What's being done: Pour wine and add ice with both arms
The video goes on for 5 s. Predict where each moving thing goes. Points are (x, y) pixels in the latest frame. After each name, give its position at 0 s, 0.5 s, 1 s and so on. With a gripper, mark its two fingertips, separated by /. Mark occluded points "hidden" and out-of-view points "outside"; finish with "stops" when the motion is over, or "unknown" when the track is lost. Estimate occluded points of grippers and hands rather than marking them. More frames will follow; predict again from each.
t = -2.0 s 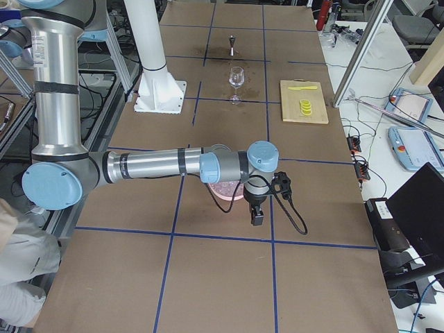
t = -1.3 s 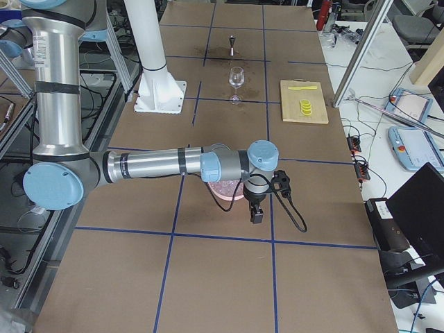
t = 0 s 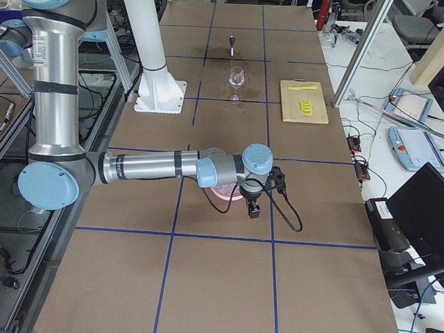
robot's left gripper: outside (253, 10)/(249, 14) (243, 27)/(239, 32) (237, 31)/(233, 36) (232, 35)/(228, 41) (230, 37)/(227, 43) (230, 41)/(226, 47) (231, 45)/(228, 52) (231, 49)/(229, 56) stops

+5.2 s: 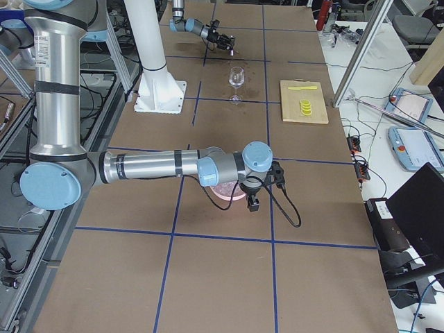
steel jigger: (232, 46) (233, 45) (234, 44) (236, 44) (236, 47) (237, 50) (237, 54) (238, 55) (239, 56) stops
robot's left gripper: (232, 51)/(230, 55) (232, 52)/(231, 54) (232, 50)/(232, 51) (235, 49)/(235, 51) (237, 54)/(236, 56) (237, 57)/(236, 60) (238, 58)/(237, 61) (240, 59)/(239, 63) (242, 60)/(241, 64) stops

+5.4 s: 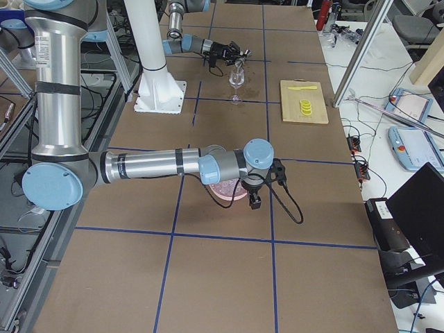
steel jigger: (242, 58) (242, 57) (242, 52) (241, 41) (240, 36) (240, 32) (240, 31) (239, 29) (240, 31) stops
robot's left gripper: (244, 60)/(244, 63) (244, 60)/(243, 63) (244, 55)/(243, 59) (242, 41)/(241, 45) (241, 35)/(240, 39) (241, 37)/(241, 40) (241, 34)/(240, 38) (241, 34)/(240, 37) (240, 36)/(239, 39) (240, 38)/(238, 40) (238, 40)/(236, 42)

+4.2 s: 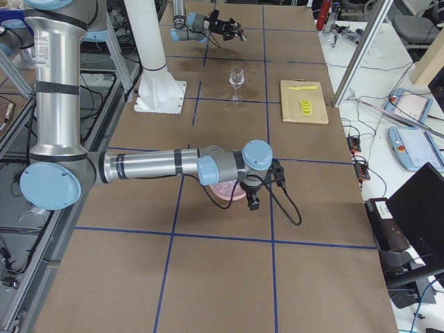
steel jigger: (240, 32) (239, 33) (237, 33) (236, 34) (234, 35) (233, 36) (231, 37) (230, 40) (228, 42) stops
robot's left gripper: (240, 37)/(239, 40) (239, 38)/(238, 41) (237, 40)/(236, 42) (234, 38)/(232, 40) (233, 40)/(231, 42) (232, 42)/(231, 44) (230, 45)/(229, 46) (229, 47)/(228, 49) (227, 50)/(226, 51) stops

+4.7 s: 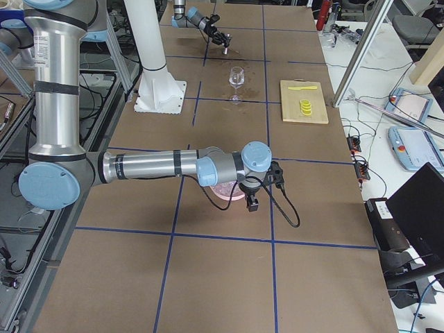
clear ice cube: hidden hidden hidden (231, 185) (231, 185) (231, 185) (231, 185) (231, 178) (232, 165) (235, 135) (237, 101)
robot's left gripper: (226, 52)/(225, 53) (227, 50)/(223, 54) (225, 48)/(218, 53) (221, 36)/(214, 41) (229, 29)/(221, 35) (238, 27)/(231, 34) (240, 27)/(232, 34) (240, 26)/(232, 33) (239, 26)/(232, 33) (243, 25)/(236, 30) (249, 21)/(243, 25)
robot's right gripper: (243, 184)/(249, 206) (243, 184)/(249, 206) (243, 183)/(248, 205) (244, 172)/(247, 194) (235, 162)/(237, 182) (232, 164)/(232, 181) (232, 175)/(232, 188) (232, 179)/(232, 184) (234, 154)/(234, 159) (238, 122)/(238, 126) (239, 96)/(238, 100)

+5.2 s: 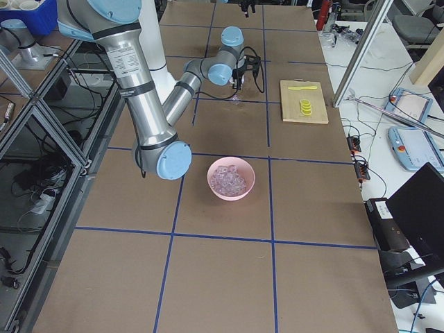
clear ice cube: (237, 89) (237, 76) (237, 68) (237, 68) hidden hidden hidden hidden (237, 82) stops
robot's left gripper: (250, 20)/(244, 24) (247, 9)/(243, 14) (246, 8)/(242, 13) (246, 8)/(242, 12) (248, 9)/(245, 14) (248, 12)/(244, 18) outside/(248, 4) outside outside/(244, 4) stops
robot's right gripper: (239, 87)/(238, 91) (237, 68)/(236, 71) (239, 63)/(238, 67) (238, 64)/(237, 68) (239, 64)/(236, 75) (249, 91)/(247, 107) (258, 141)/(261, 159) (256, 187)/(261, 208) (255, 199)/(260, 222) stops

